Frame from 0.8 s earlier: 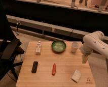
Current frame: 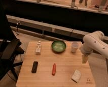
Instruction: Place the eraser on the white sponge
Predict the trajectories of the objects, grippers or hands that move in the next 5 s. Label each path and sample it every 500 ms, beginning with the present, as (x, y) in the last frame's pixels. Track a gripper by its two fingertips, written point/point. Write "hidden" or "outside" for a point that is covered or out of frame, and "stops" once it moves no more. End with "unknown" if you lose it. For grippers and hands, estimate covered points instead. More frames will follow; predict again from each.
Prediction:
robot's right gripper: (84, 62)/(80, 50) (84, 62)/(80, 50) (84, 62)/(80, 50) (81, 63)/(78, 50) (79, 62)/(74, 50) (73, 62)/(66, 51) (69, 62)/(60, 52) (63, 61)/(52, 53) (59, 61)/(49, 54) (57, 60)/(46, 54) (53, 60)/(42, 55)

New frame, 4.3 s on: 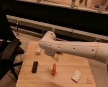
robot's right gripper: (57, 61)/(46, 54) (54, 60)/(43, 55) (52, 60)/(41, 55) (49, 60)/(37, 56) (47, 60)/(35, 57) (46, 61)/(34, 58) (44, 61)/(32, 60) (42, 61)/(31, 60) (41, 62)/(29, 61) (40, 62)/(29, 62) (40, 62)/(29, 62)

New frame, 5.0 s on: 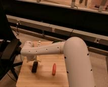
robot's right gripper: (40, 62)/(29, 62) (40, 62)/(29, 63) (40, 63)/(29, 63) (40, 63)/(29, 64) (40, 63)/(29, 64) (40, 63)/(29, 64) (40, 63)/(29, 64) (40, 63)/(29, 64) (41, 63)/(30, 64) (40, 63)/(30, 64) (36, 64)/(33, 64)

